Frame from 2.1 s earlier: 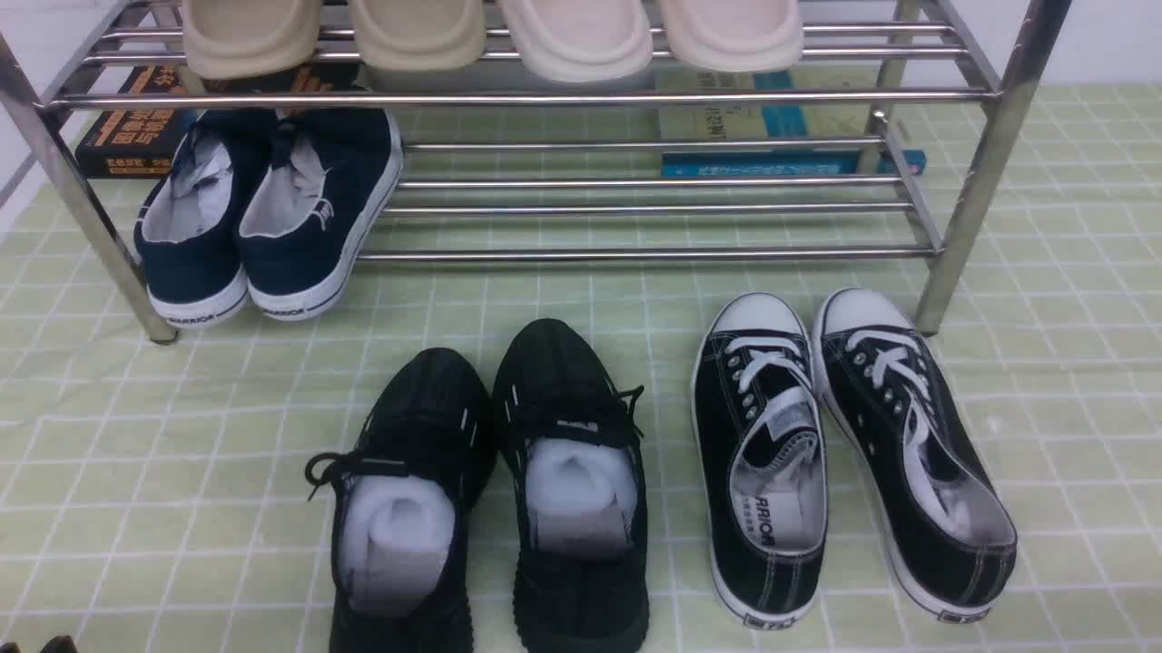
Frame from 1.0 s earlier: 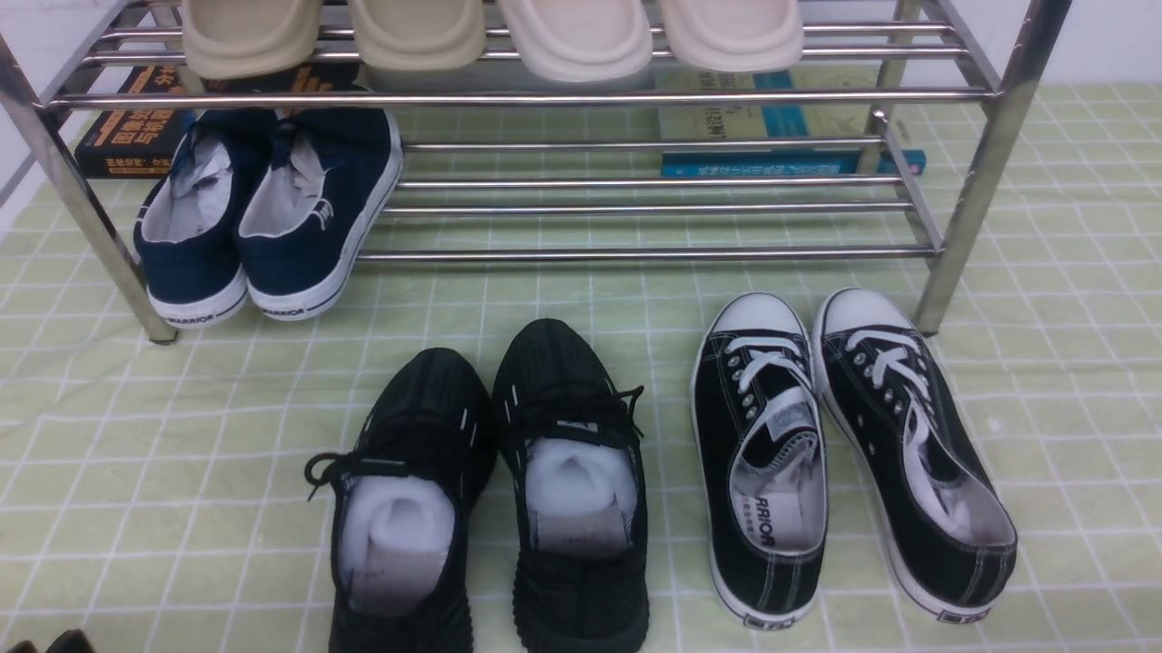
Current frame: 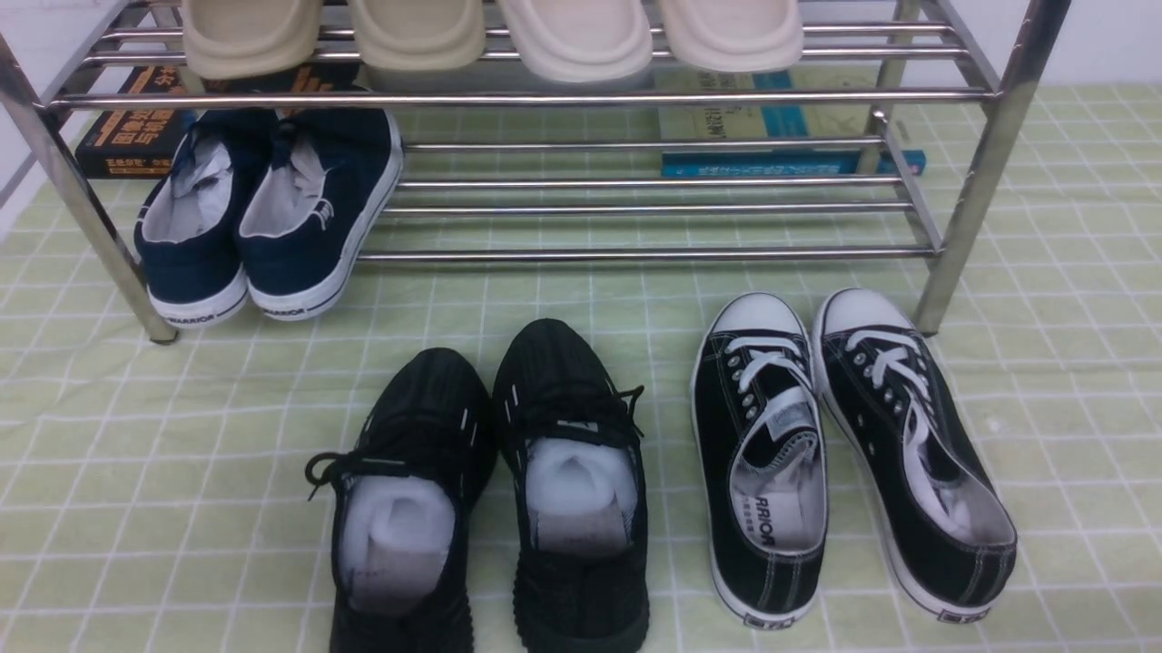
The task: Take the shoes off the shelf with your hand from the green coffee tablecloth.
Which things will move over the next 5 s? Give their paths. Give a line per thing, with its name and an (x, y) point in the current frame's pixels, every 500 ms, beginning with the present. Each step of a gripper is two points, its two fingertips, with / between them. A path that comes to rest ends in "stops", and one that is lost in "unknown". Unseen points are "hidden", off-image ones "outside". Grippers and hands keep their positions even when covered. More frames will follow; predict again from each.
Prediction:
navy slip-on shoe: (203, 214) (203, 214) (203, 214) (203, 214) (204, 215) (190, 231) (105, 363) (54, 472) (77, 404) (127, 480) (136, 502)
robot's left gripper: outside outside (75, 224)/(83, 221) (92, 210)/(150, 192) (120, 227)/(172, 209) (160, 234)/(166, 232) outside outside outside (48, 533)/(56, 529) outside/(56, 474)

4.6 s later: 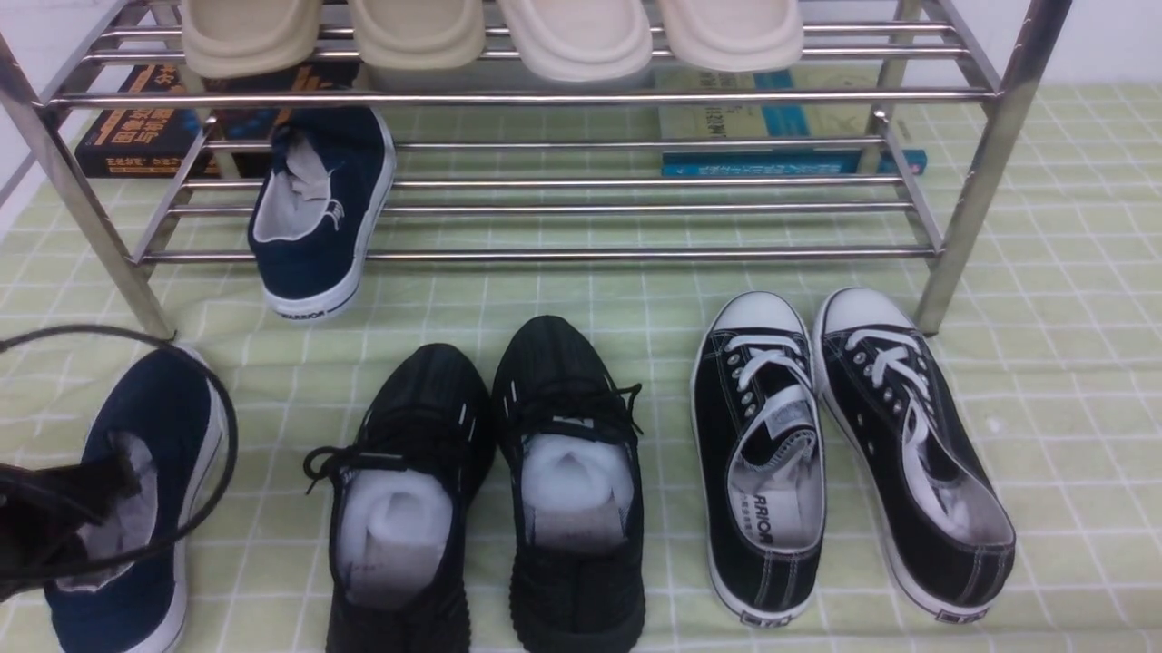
navy slip-on shoe: (321, 210) (321, 210) (321, 210) (321, 210) (321, 210) (296, 275) (255, 382) (230, 466) (269, 459) (267, 489) (267, 495)
robot's left gripper: (59, 558)/(69, 553) outside/(54, 419) (128, 224)/(188, 185) (228, 210)/(290, 193) (231, 241)/(288, 226) (266, 237)/(269, 236) (150, 294)/(155, 293) (176, 457)/(181, 455) (217, 445)/(222, 443) (204, 452)/(247, 433) (29, 299)/(50, 295)

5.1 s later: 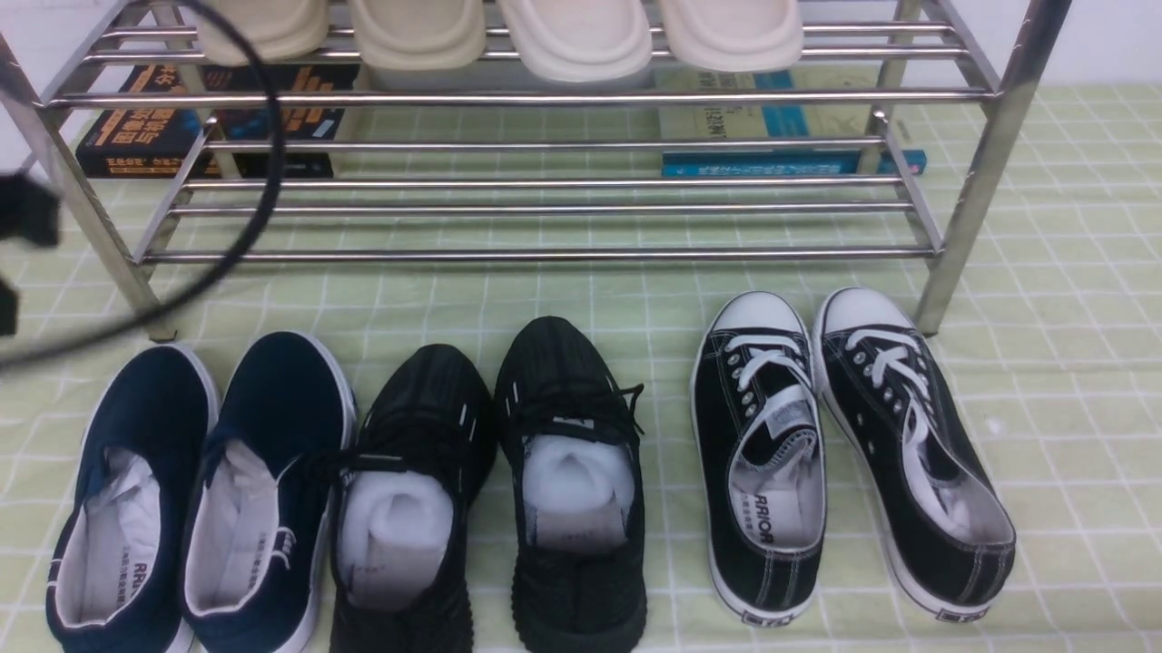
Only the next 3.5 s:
robot's left gripper: outside (70, 506)/(71, 506) (90, 608)/(93, 607) outside outside stops

